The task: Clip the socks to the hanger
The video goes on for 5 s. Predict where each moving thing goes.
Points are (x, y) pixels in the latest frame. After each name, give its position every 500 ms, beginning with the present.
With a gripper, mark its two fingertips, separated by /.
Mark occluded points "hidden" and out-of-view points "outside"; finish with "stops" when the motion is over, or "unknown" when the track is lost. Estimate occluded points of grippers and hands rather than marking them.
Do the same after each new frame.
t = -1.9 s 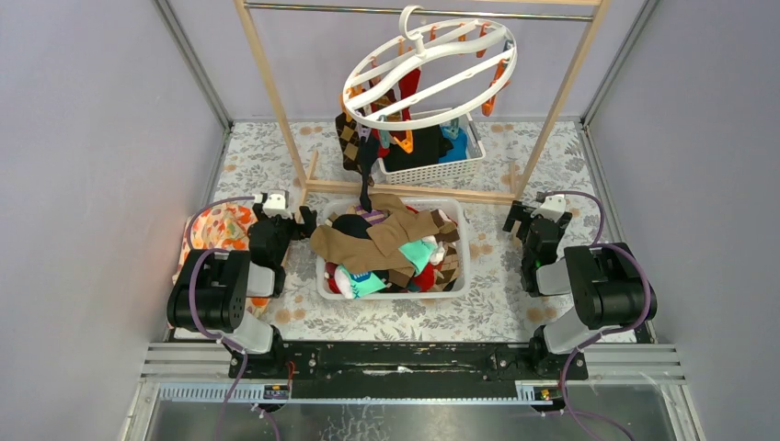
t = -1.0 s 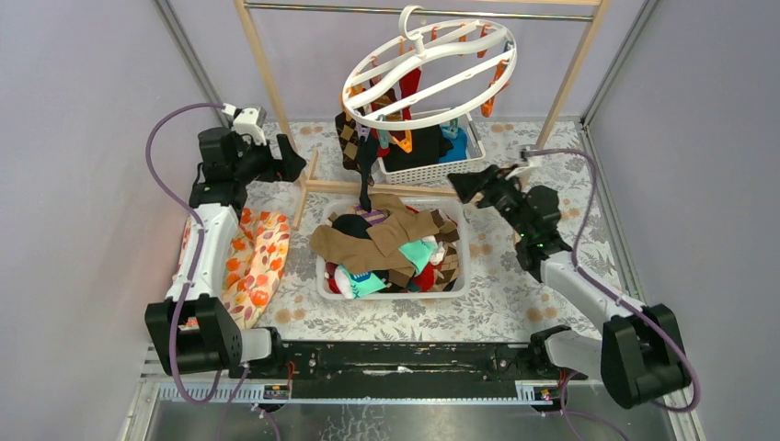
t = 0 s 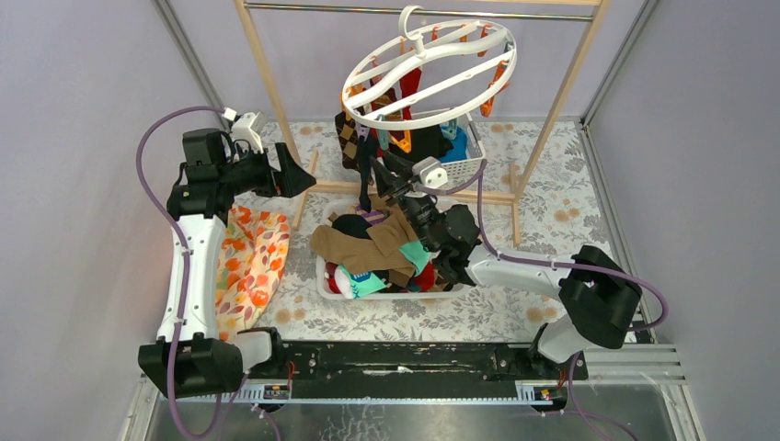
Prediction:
robot's left gripper: (289, 176)/(315, 179) (291, 178)/(316, 180) (291, 177)/(316, 181) (297, 168)/(319, 172) (346, 144)/(363, 152) (364, 131)/(377, 135) (370, 134)/(381, 136) (373, 133)/(378, 134) stops
robot's right gripper: (371, 156)/(383, 150) (370, 145)/(386, 137) (375, 140)/(382, 137) (373, 142)/(374, 142) (369, 147)/(370, 146) (370, 147)/(371, 147) (370, 148)/(371, 147) (369, 148)/(369, 148) (364, 173)/(393, 162) (410, 218)/(431, 215) (398, 217)/(418, 214)

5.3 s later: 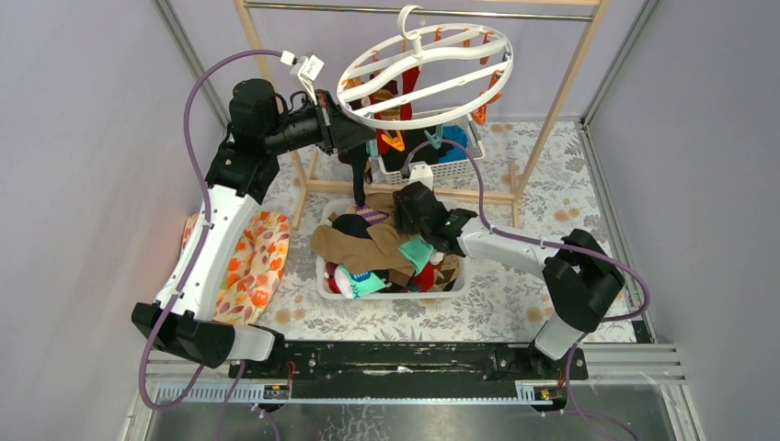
brown sock: (409, 219) (412, 217) (402, 220) (383, 238) (381, 241) (392, 235) (396, 233) (403, 226) (414, 215) (415, 226) (405, 225)
robot's right gripper: (401, 218)/(417, 215) (414, 205)/(414, 205) (407, 214)/(407, 214) (354, 250)/(354, 250) (352, 244)/(381, 229) (418, 253)/(436, 261) (409, 255)/(419, 264) (412, 253)/(412, 253) (442, 181)/(442, 181) (417, 187)/(417, 187) (385, 181)/(385, 181)

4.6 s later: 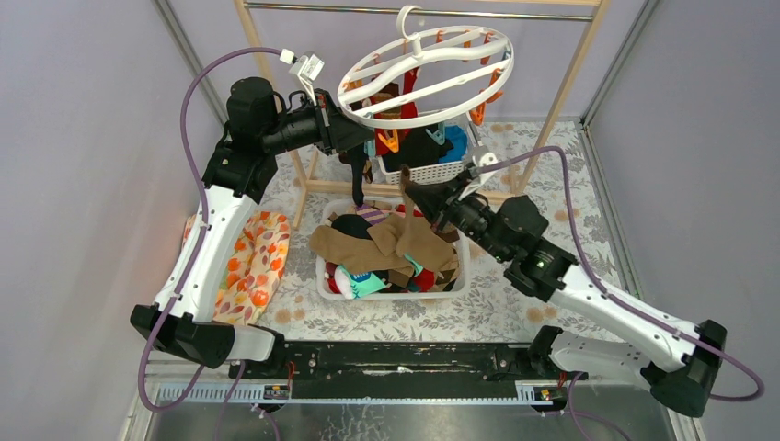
brown sock: (413, 229) (403, 224) (393, 223) (388, 220) (389, 217) (389, 214) (389, 214) (383, 211) (378, 208) (372, 204) (363, 197)
robot's left gripper: (373, 132)/(373, 132) (371, 130)/(371, 130) (370, 128)/(370, 128) (369, 127)/(369, 127) (369, 127)/(369, 127) (368, 126)/(368, 126) (354, 123)/(377, 129) (356, 184)/(374, 198) (372, 199)/(374, 200) (364, 192)/(364, 192) (353, 184)/(353, 184)
robot's right gripper: (408, 187)/(408, 187) (382, 179)/(382, 179) (376, 174)/(376, 174) (374, 169)/(374, 169) (378, 163)/(378, 163) (379, 155)/(379, 155) (380, 155)/(380, 155) (370, 149)/(370, 149) (363, 152)/(365, 151) (392, 164)/(409, 160) (395, 151)/(405, 146)

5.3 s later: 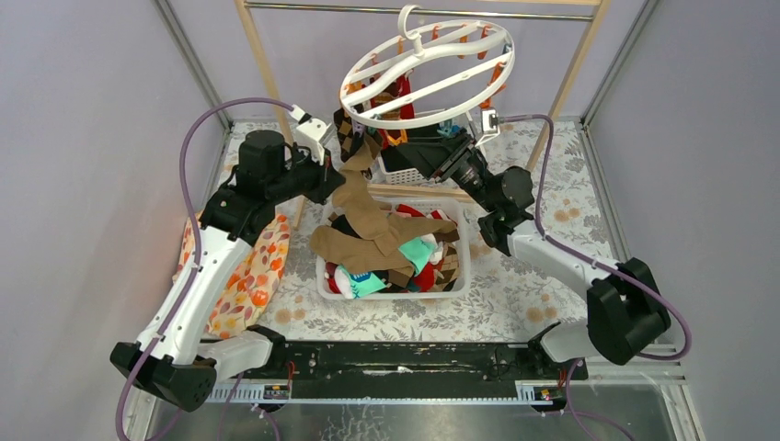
brown sock: (357, 192) (350, 186) (349, 184) (346, 182) (347, 168) (365, 166) stops
robot's left gripper: (347, 179)/(347, 179) (340, 171)/(340, 171) (337, 170)/(337, 170) (333, 167)/(333, 167) (319, 145)/(344, 158) (340, 140)/(367, 158) (361, 133)/(383, 137) (370, 129)/(382, 130) (374, 127)/(375, 128) stops
robot's right gripper: (399, 143)/(402, 139) (402, 144)/(400, 139) (385, 154)/(384, 150) (389, 149)/(389, 147) (376, 150)/(378, 149) (374, 147)/(378, 145) (368, 147)/(372, 144) (366, 146)/(370, 144) (374, 170)/(406, 157) (392, 221)/(419, 212) (379, 240)/(399, 234)

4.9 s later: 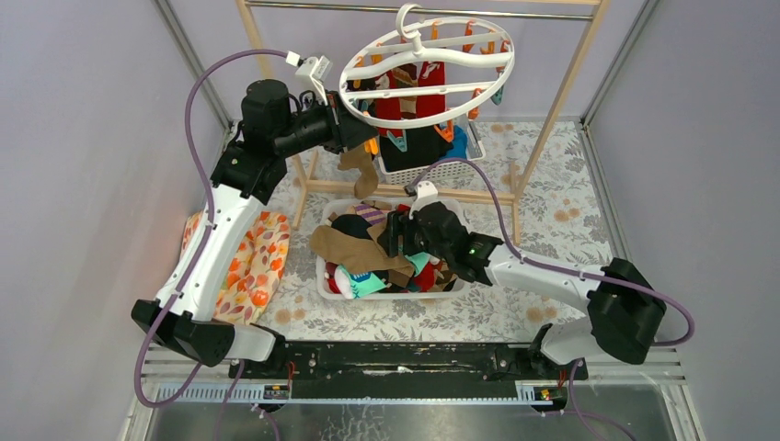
brown sock: (390, 245) (391, 241) (385, 232) (377, 234) (414, 197) (382, 234) (365, 255) stops
robot's right gripper: (379, 239)/(402, 232) (385, 234)/(387, 234) (377, 224)/(378, 223) (368, 227)/(369, 226) (409, 186)/(411, 185) (337, 287)/(349, 271) (391, 230)/(416, 232) (417, 227)/(432, 240) (413, 218)/(420, 229) (415, 224)/(419, 231) (418, 227)/(418, 227)

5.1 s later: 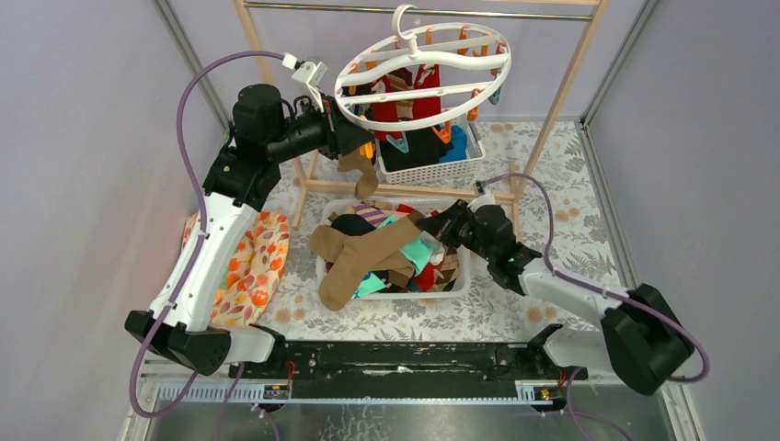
brown sock: (363, 257) (374, 244) (367, 244) (361, 241) (370, 245) (376, 246) (375, 241) (374, 239) (372, 234) (370, 228) (373, 223)
robot's right gripper: (419, 222)/(419, 222) (408, 191)/(408, 191) (385, 197)/(385, 197) (374, 192)/(374, 192) (384, 195)/(384, 195) (387, 199)/(387, 199) (381, 175)/(381, 175) (377, 174)/(377, 174) (373, 170)/(373, 170) (373, 164)/(373, 164) (379, 165)/(379, 165)

